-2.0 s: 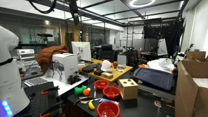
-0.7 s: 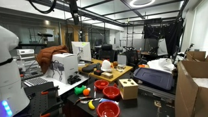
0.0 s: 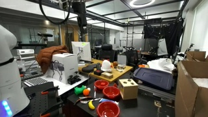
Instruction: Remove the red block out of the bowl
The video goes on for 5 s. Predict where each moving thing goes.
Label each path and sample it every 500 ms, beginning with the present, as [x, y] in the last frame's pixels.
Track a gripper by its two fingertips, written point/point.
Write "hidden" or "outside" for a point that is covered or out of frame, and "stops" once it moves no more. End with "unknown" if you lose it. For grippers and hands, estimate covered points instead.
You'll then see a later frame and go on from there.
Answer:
gripper: [86, 33]/[83, 33] [87, 49]/[83, 46] [84, 59]/[80, 56] [87, 65]/[81, 63] [89, 69]/[84, 67] [97, 73]/[91, 71] [107, 75]/[100, 73] [106, 78]/[99, 77] [106, 80]/[99, 79] [104, 82]/[97, 81] [104, 81]/[97, 81]

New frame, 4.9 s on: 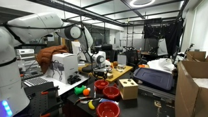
red block: [103, 84] [103, 84] [103, 84] [103, 84] [103, 84] [103, 84] [103, 84] [104, 84] [105, 83] [106, 82] [107, 79]
gripper: [104, 82]/[97, 81] [105, 83]/[97, 82] [105, 84]/[98, 83] [106, 83]/[99, 83] [106, 83]/[99, 83] [106, 85]/[99, 85] [105, 84]/[98, 84] [104, 85]/[99, 85] [105, 85]/[102, 85] [107, 81]/[103, 80] [108, 78]/[104, 77]

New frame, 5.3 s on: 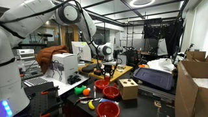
red block: [107, 77] [105, 85] [96, 87] [86, 91] [82, 92] [82, 92] [84, 93] [90, 94] [91, 94] stops
red and black pliers: [82, 100] [82, 100] [82, 100] [82, 100] [82, 100] [82, 100] [83, 100] [85, 100] stops
gripper: [110, 79]/[105, 79] [107, 87]/[103, 86] [98, 90]/[94, 88] [90, 93]/[85, 91] [79, 96]/[74, 95] [80, 95]/[76, 93] [88, 95]/[83, 94] [92, 95]/[88, 94] [94, 95]/[89, 94] [96, 93]/[89, 92] [99, 86]/[91, 85]

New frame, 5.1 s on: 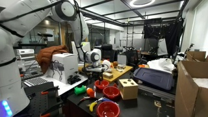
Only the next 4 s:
gripper: [100, 85]/[91, 84] [101, 74]/[93, 73] [104, 65]/[96, 65] [104, 57]/[97, 57] [102, 49]/[95, 49] [101, 45]/[94, 46] [102, 43]/[95, 43] [103, 39]/[97, 39] [103, 39]/[97, 40]

